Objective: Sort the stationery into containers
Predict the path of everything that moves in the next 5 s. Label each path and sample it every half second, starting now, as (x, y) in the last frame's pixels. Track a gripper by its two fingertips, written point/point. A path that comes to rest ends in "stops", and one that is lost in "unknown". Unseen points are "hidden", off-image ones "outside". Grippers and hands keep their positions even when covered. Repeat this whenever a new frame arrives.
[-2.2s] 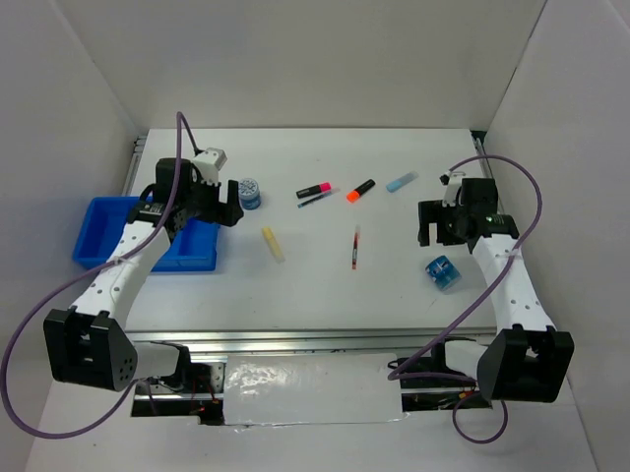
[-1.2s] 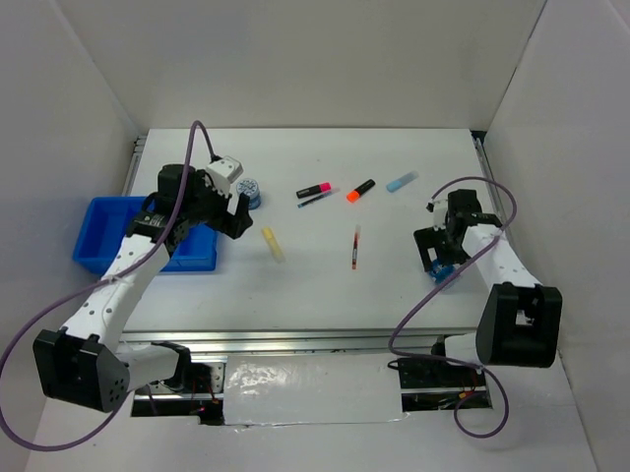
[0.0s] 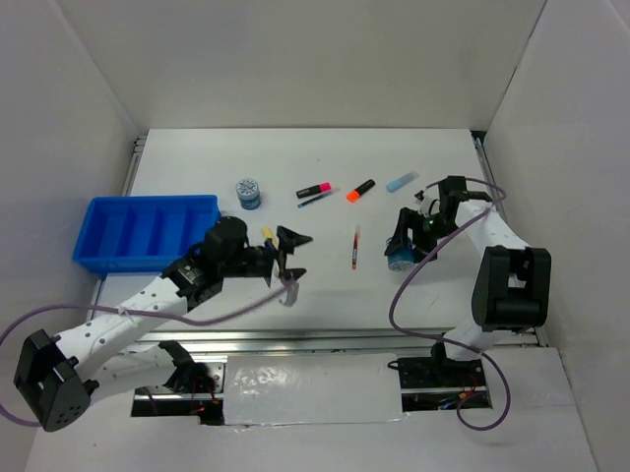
blue jar with patterned lid: (400, 255) (382, 271) (374, 282) (372, 283) (370, 282) (369, 280) (369, 279) (369, 279) hidden hidden (199, 195)
robot's left gripper: (312, 239)/(307, 269) (363, 296)/(342, 309) (382, 281)/(360, 292) (380, 280)/(358, 297) (379, 281)/(356, 299) (378, 278)/(358, 298) (379, 278)/(359, 299) (380, 278)/(364, 296) (376, 293)/(359, 311) (355, 224)/(361, 252) (162, 177)/(189, 178)
robot's right gripper: (386, 254)/(404, 262) (367, 269)/(384, 281) (357, 280)/(375, 291) (354, 284)/(373, 293) (353, 282)/(372, 291) (352, 280)/(371, 289) (352, 280)/(371, 289) (352, 280)/(370, 289) (355, 270)/(378, 284) (397, 225)/(422, 237) (397, 219)/(421, 231)

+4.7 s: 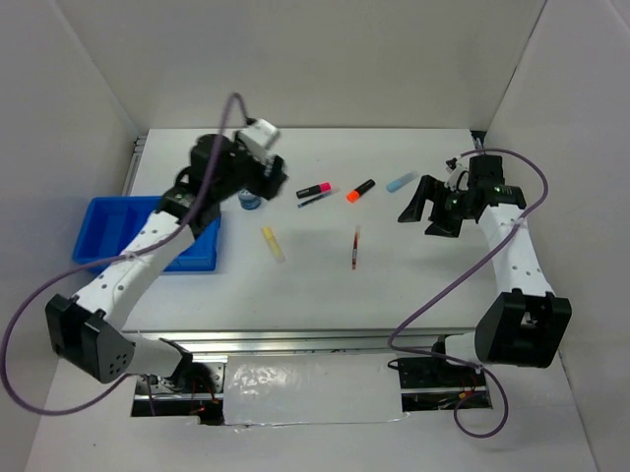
blue jar with patterned lid: (270, 176) (154, 206) (112, 216) (125, 209) (136, 209) (138, 208) (133, 209) (134, 212) (138, 214) stops
robot's left gripper: (268, 161)/(290, 177) (113, 200)/(141, 194) (93, 204)/(120, 201) (111, 196)/(136, 198) (126, 195)/(149, 198) (126, 195)/(149, 197) (117, 196)/(141, 198) (123, 201)/(145, 202) (128, 205)/(150, 206) (126, 204)/(154, 206) (109, 135)/(140, 142)
robot's right gripper: (400, 219)/(425, 231) (395, 219)/(418, 230) (390, 222)/(414, 232) (391, 222)/(414, 231) (392, 222)/(416, 231) (392, 222)/(415, 232) (388, 223)/(412, 233) (384, 225)/(408, 235) stops

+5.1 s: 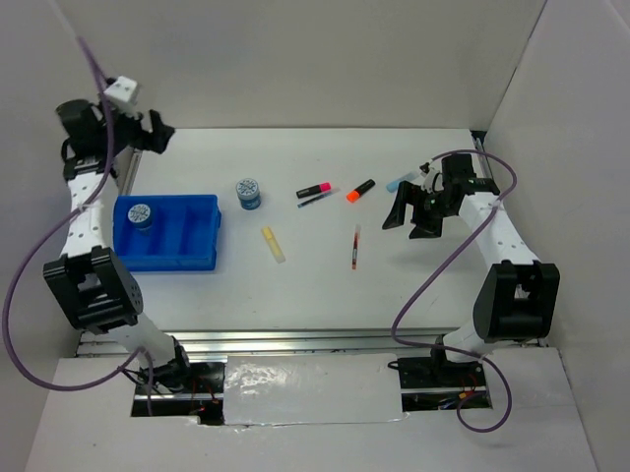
blue jar with patterned lid: (249, 194) (249, 194) (249, 194) (254, 194) (258, 194) (258, 194) (258, 194) (258, 194) (257, 193) (254, 190) (166, 170)
robot's left gripper: (145, 117)/(174, 129) (231, 166)/(252, 175) (238, 178)/(258, 188) (240, 183)/(260, 193) (242, 182)/(261, 191) (245, 181)/(264, 190) (249, 181)/(268, 192) (249, 181)/(266, 191) (249, 181)/(265, 191) (247, 179)/(263, 188) (154, 155)/(176, 158)

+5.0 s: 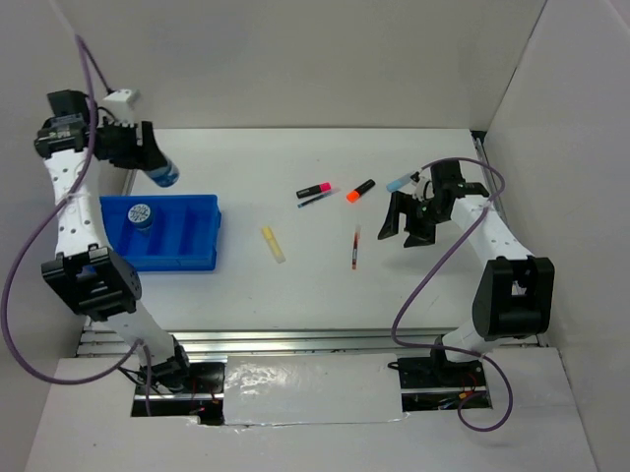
blue jar with patterned lid: (159, 169) (126, 224) (123, 232) (130, 236) (135, 239) stops
robot's left gripper: (146, 158)/(168, 162) (108, 218)/(131, 216) (107, 226)/(130, 223) (112, 225)/(134, 223) (125, 236)/(147, 234) (120, 222)/(142, 221) (120, 230)/(142, 228) (117, 232)/(145, 231) (115, 199)/(145, 201) (137, 184)/(170, 190) (179, 202)/(204, 201)
robot's right gripper: (379, 237)/(403, 244) (375, 240)/(399, 247) (375, 241)/(399, 248) (375, 242)/(398, 249) (375, 242)/(398, 249) (374, 240)/(398, 245) (368, 236)/(393, 240) (367, 238)/(392, 241) (359, 244)/(378, 245) (349, 249)/(359, 249) (351, 251)/(351, 251)

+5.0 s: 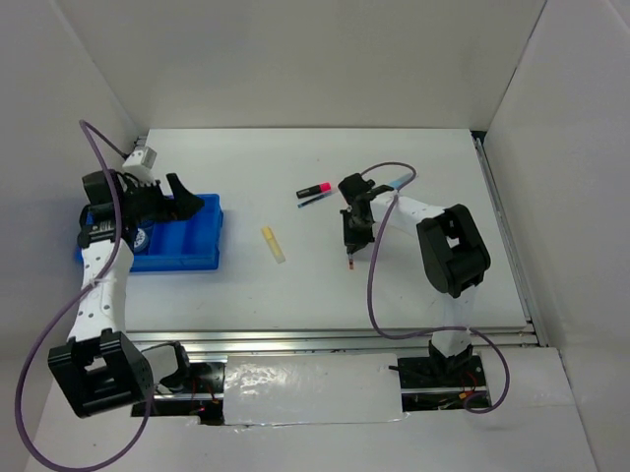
red pen: (349, 247) (316, 220) (297, 217) (292, 211) (291, 209) (257, 201) (148, 182) (106, 217) (110, 230) (111, 237) (111, 237)
robot's left gripper: (179, 202)/(204, 201) (255, 218)/(269, 217) (279, 211)/(289, 209) (284, 201)/(288, 197) (289, 200)/(291, 197) (279, 199)/(280, 199) (148, 176)/(151, 176) (105, 209)/(107, 209) (107, 223)/(111, 223) (100, 209)/(117, 209) (136, 154)/(155, 158)
robot's right gripper: (351, 251)/(351, 251) (316, 213)/(316, 213) (298, 221)/(298, 221) (293, 219)/(293, 219) (290, 213)/(290, 213) (286, 213)/(300, 211) (352, 191)/(372, 191) (364, 201)/(383, 203) (370, 201)/(389, 203) (374, 201)/(393, 204) (371, 191)/(388, 192)

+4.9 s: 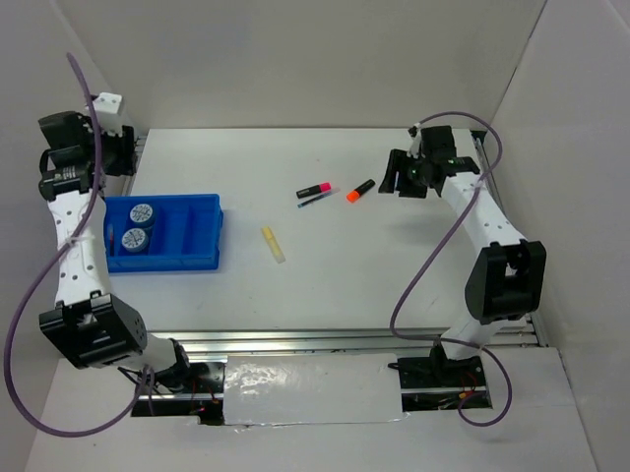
blue pen: (318, 198) (318, 198) (318, 198) (318, 198) (318, 198) (319, 199) (332, 216) (273, 212) (141, 183) (108, 218) (106, 224)
robot's left gripper: (116, 153)/(136, 156) (200, 186)/(212, 190) (302, 190)/(308, 194) (311, 197)/(318, 201) (310, 196)/(317, 201) (312, 201)/(316, 204) (331, 220)/(332, 220) (295, 208)/(296, 209) (140, 203)/(142, 202) (104, 223)/(106, 223) (102, 232)/(104, 232)
robot's right gripper: (379, 190)/(398, 194) (342, 177)/(353, 173) (382, 200)/(395, 199) (394, 199)/(407, 199) (393, 205)/(406, 205) (396, 204)/(410, 205) (397, 203)/(410, 204) (398, 203)/(411, 203) (388, 215)/(401, 214) stops

